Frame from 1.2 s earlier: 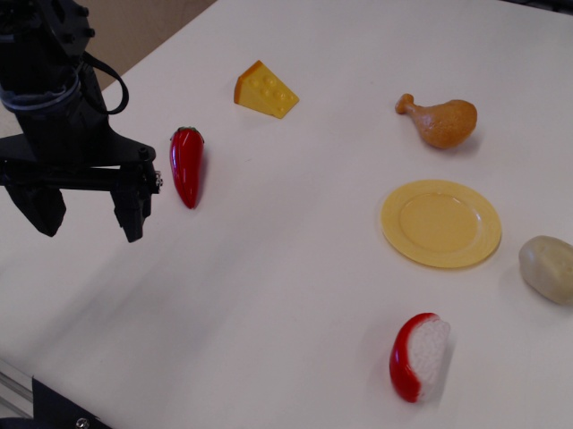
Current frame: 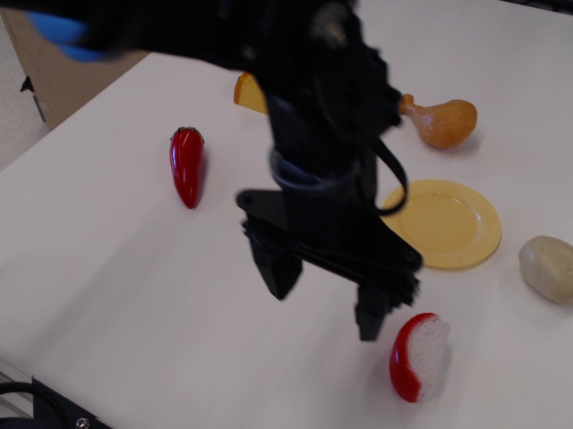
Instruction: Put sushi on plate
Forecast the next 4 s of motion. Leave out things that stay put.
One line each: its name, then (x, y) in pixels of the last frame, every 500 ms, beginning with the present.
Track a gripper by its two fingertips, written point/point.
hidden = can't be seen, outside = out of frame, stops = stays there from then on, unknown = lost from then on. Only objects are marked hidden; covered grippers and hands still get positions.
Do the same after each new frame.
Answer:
red and white sushi: (419, 357) (420, 359) (421, 362) (406, 357) (379, 281) (370, 207) (427, 225) (429, 231) (431, 234)
black robot gripper: (280, 298)/(368, 339) (327, 323)/(404, 360) (374, 348)/(440, 382) (379, 352)/(437, 383) (353, 281)/(410, 302) (345, 210)/(399, 223) (402, 226)/(455, 242) (380, 207)/(449, 225) (366, 196)/(445, 214)

